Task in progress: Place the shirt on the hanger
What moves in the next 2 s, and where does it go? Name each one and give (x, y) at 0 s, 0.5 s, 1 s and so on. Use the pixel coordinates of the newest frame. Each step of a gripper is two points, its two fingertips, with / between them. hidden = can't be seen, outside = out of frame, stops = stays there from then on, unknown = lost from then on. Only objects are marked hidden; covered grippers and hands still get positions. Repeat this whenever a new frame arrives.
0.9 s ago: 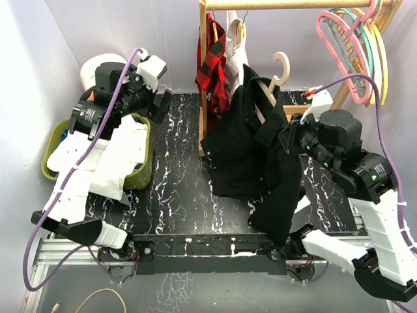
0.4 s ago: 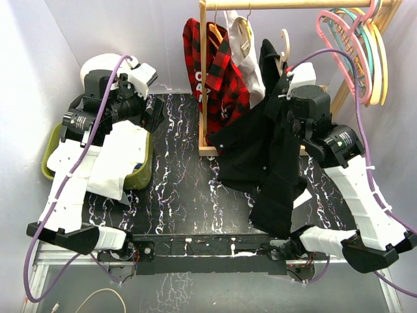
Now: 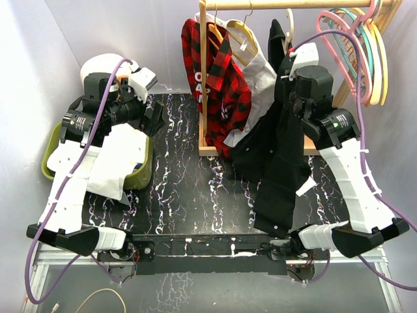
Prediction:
black button-up shirt: (275, 137) (278, 129) (275, 127) (272, 125) (271, 124)
cream hanger: (287, 47) (283, 27) (273, 29) (267, 29) (266, 27)
robot's left gripper: (144, 109)/(164, 124) (150, 115)/(167, 132) (146, 121)/(164, 137) (140, 124)/(159, 139) (135, 127)/(156, 140)
robot's right gripper: (290, 90)/(292, 89) (286, 69)/(288, 69) (274, 69)/(276, 69) (271, 69)/(272, 69) (263, 69)/(283, 66)

